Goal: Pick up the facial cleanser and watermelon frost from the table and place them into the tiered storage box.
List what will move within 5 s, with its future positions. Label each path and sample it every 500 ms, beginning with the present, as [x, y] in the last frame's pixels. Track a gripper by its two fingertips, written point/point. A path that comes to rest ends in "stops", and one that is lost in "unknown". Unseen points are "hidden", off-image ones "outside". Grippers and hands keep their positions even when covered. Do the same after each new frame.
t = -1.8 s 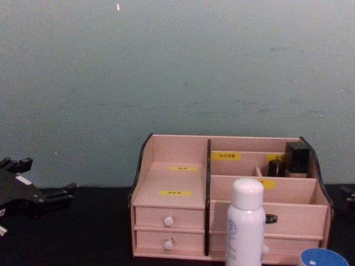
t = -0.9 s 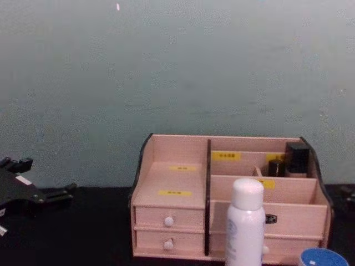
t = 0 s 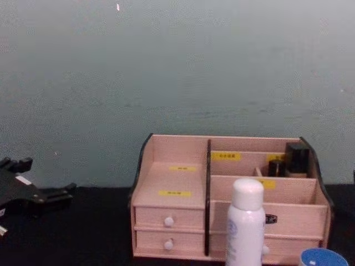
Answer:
white spray bottle: [245, 236] [245, 236] [245, 236] [245, 236] [245, 236] [245, 236] [245, 236] [245, 236] [244, 232] [243, 188] [246, 127]
robot's right gripper: outside [324, 213]/[354, 172] [276, 233]/[306, 196] [250, 240]/[280, 205] [227, 242]/[257, 210] [223, 246]/[254, 216] [224, 244]/[253, 216] [229, 238]/[248, 221] [229, 237]/[247, 219] [225, 190]/[244, 175] [230, 119]/[251, 109]

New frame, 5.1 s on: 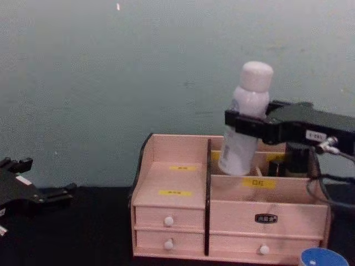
white spray bottle: [246, 119] [246, 113] [242, 126] [241, 137] [241, 145] [241, 152] [236, 156] stops
robot's right gripper: [231, 116]/[252, 106] [231, 112]/[251, 102] [228, 124]/[248, 114] [227, 137]/[247, 127] [226, 150]/[246, 140] [227, 152]/[247, 142] [224, 154]/[250, 140] [221, 156]/[254, 138] [228, 140]/[262, 122] [264, 145]/[297, 124] [312, 191]/[342, 162]

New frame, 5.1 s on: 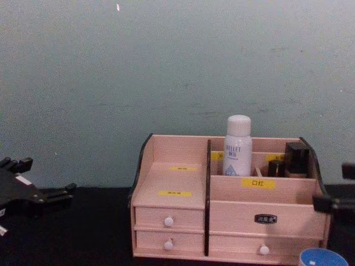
glass jar with blue lid: [322, 265] [322, 265] [322, 265] [322, 265] [322, 265] [322, 264] [323, 264] [323, 264] [320, 262] [306, 253] [268, 220]
robot's right gripper: [317, 202]/[346, 172] [321, 249]/[348, 216] outside/[338, 240] outside/[337, 249] outside/[338, 252] outside/[337, 253] outside/[336, 253] outside/[333, 256] outside/[333, 256] [301, 261]/[318, 238] [260, 214]/[277, 192]

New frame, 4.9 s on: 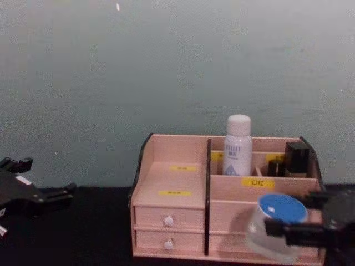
glass jar with blue lid: [277, 228] [233, 186] [197, 162] [181, 152] [180, 156] [179, 161] [179, 162] [178, 167] stops
robot's right gripper: [270, 225]/[286, 201] [223, 182]/[242, 160] [188, 158]/[209, 139] [172, 148]/[193, 133] [167, 149]/[189, 136] [169, 157]/[191, 144] [169, 156]/[191, 144] [165, 159]/[196, 141] [168, 143]/[199, 125] [192, 171]/[220, 145] [290, 170]/[318, 142]

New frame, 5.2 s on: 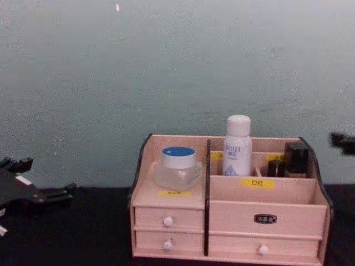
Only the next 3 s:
robot's right gripper: [335, 139]/outside outside outside stops

